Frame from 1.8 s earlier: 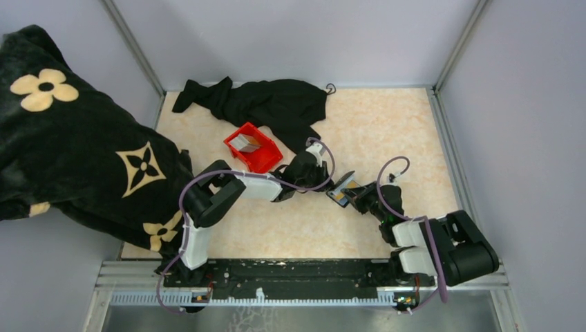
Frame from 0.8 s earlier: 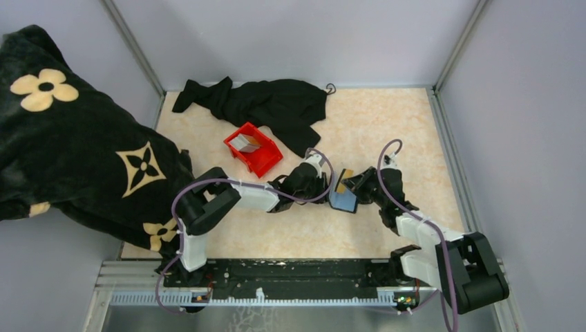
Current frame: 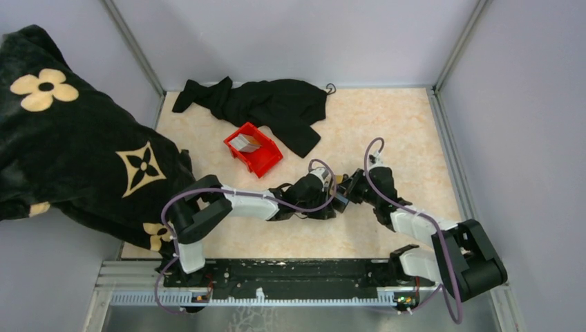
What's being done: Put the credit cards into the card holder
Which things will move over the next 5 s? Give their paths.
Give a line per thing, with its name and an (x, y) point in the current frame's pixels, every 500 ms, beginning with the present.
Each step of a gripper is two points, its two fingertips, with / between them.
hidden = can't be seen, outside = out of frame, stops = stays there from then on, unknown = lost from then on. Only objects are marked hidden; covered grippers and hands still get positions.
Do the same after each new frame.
black card holder with blue lining: (337, 196) (330, 202) (323, 205) (320, 206) (320, 208) (320, 214) (321, 219) stops
gold credit card with black stripe: (340, 184) (333, 193) (329, 198) (327, 203) (326, 205) (327, 205) (327, 206) (328, 206) (330, 205) (332, 205) (336, 206)
robot's left gripper: (329, 216)/(334, 217) (308, 232)/(314, 232) (290, 221)/(298, 220) (302, 206)/(311, 203) (317, 198)/(327, 196) (304, 219)/(313, 218) (307, 230)/(316, 229) (305, 234)/(314, 233) (307, 230)/(316, 229) (297, 214)/(306, 212) (297, 210)/(306, 208)
robot's right gripper: (333, 187)/(333, 187) (329, 197)/(329, 197) (327, 200)/(327, 200) (325, 204)/(325, 204) (326, 204)/(326, 204) (327, 205)/(327, 205) (327, 206)/(327, 206) (328, 206)/(328, 206) stops

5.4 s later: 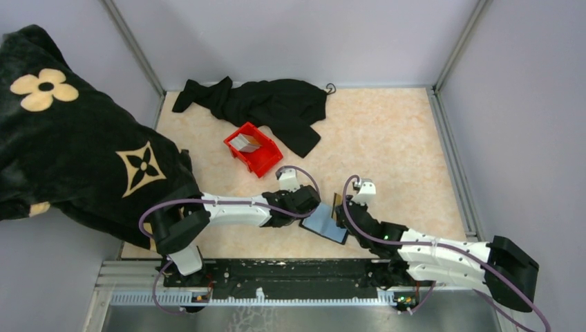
gold credit card with black stripe: (338, 206) (337, 205) (336, 209) (337, 223) (335, 222) (333, 219) (335, 221) (335, 222) (336, 223) stops
robot's right gripper: (336, 207)/(336, 207) (336, 204)/(336, 204) (334, 207)/(334, 207) (335, 223)/(335, 223) (332, 221)/(332, 221) (332, 220)/(332, 220) (333, 221)/(333, 221) (334, 222)/(334, 222) (334, 223)/(334, 223) (337, 225)/(337, 225) (338, 227)/(338, 227)

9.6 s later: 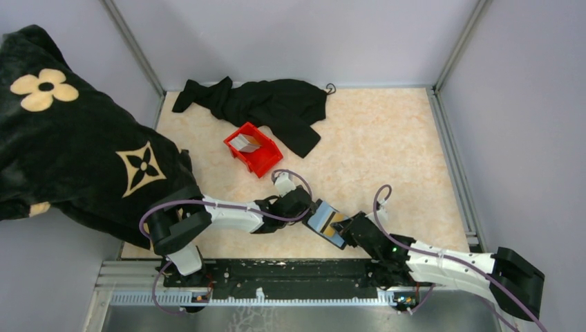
black card holder with blue lining: (329, 224) (329, 224) (329, 223) (328, 223) (326, 225) (325, 226) (324, 228) (319, 223) (311, 211) (309, 203) (312, 201)
gold credit card with black stripe: (333, 225) (334, 224) (332, 222) (329, 222) (327, 224) (326, 225) (325, 227) (320, 223) (310, 210) (306, 203) (309, 201)
robot's left gripper: (306, 213)/(314, 210) (306, 213)/(314, 210) (306, 213)/(314, 210) (306, 213)/(314, 210) (307, 213)/(315, 210) (310, 212)/(318, 209) (308, 211)/(316, 208) (291, 213)/(300, 209) (282, 216)/(290, 211) (277, 218)/(284, 213) (282, 212)/(287, 209)
robot's right gripper: (333, 225)/(333, 225) (335, 224)/(335, 224) (331, 222)/(331, 222) (329, 224)/(329, 224) (328, 228)/(328, 228) (329, 232)/(329, 232) (325, 229)/(325, 229) (320, 224)/(320, 224) (308, 209)/(308, 209) (304, 202)/(304, 202) (307, 200)/(307, 200)

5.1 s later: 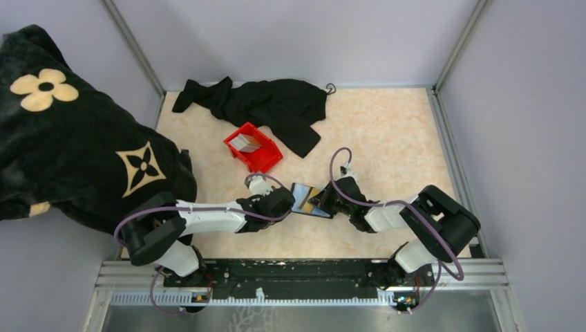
black card holder with blue lining: (313, 201) (315, 204) (315, 206) (317, 208) (320, 210) (320, 209) (320, 209) (320, 209) (320, 209) (322, 210) (325, 210)
gold credit card with black stripe: (309, 200) (312, 202) (314, 204) (315, 206) (318, 208) stops
robot's left gripper: (283, 211)/(287, 208) (285, 207)/(289, 204) (286, 204)/(290, 202) (287, 204)/(290, 202) (288, 204)/(291, 202) (289, 208)/(292, 206) (284, 213)/(287, 212) (291, 212)/(293, 212) (297, 214)/(299, 214) (302, 212)/(304, 212) (304, 212)/(304, 212)
robot's right gripper: (309, 201)/(309, 201) (311, 202)/(311, 202) (313, 205)/(313, 205) (309, 203)/(314, 206) (314, 207)/(320, 210) (313, 207)/(319, 209) (311, 207)/(318, 209) (310, 207)/(317, 209) (310, 207)/(316, 209) (309, 206)/(317, 208) (313, 207)/(323, 210)

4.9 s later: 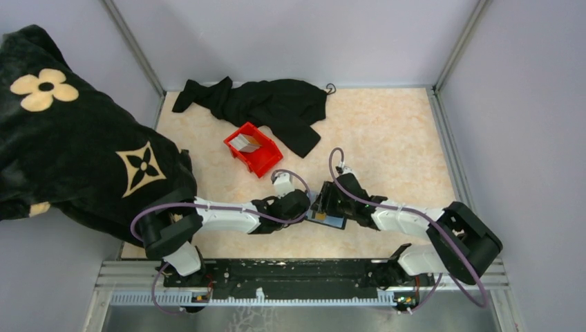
gold credit card with black stripe: (320, 208) (323, 210) (324, 210) (323, 209) (323, 209) (322, 209) (318, 208) (315, 208) (311, 208) stops
robot's left gripper: (304, 212)/(304, 212) (305, 213)/(305, 213) (305, 213)/(305, 213) (305, 213)/(305, 213) (305, 213)/(305, 213) (305, 213)/(305, 213) (303, 214)/(305, 213) (298, 215)/(305, 212) (290, 214)/(301, 211) (280, 214)/(291, 211) (282, 212)/(290, 209)
robot's right gripper: (312, 207)/(322, 209) (316, 209)/(326, 211) (321, 209)/(331, 211) (328, 209)/(335, 210) (334, 211)/(336, 211) (331, 212)/(331, 212) (327, 212)/(327, 212) (323, 211)/(323, 211) (320, 211)/(320, 211) stops

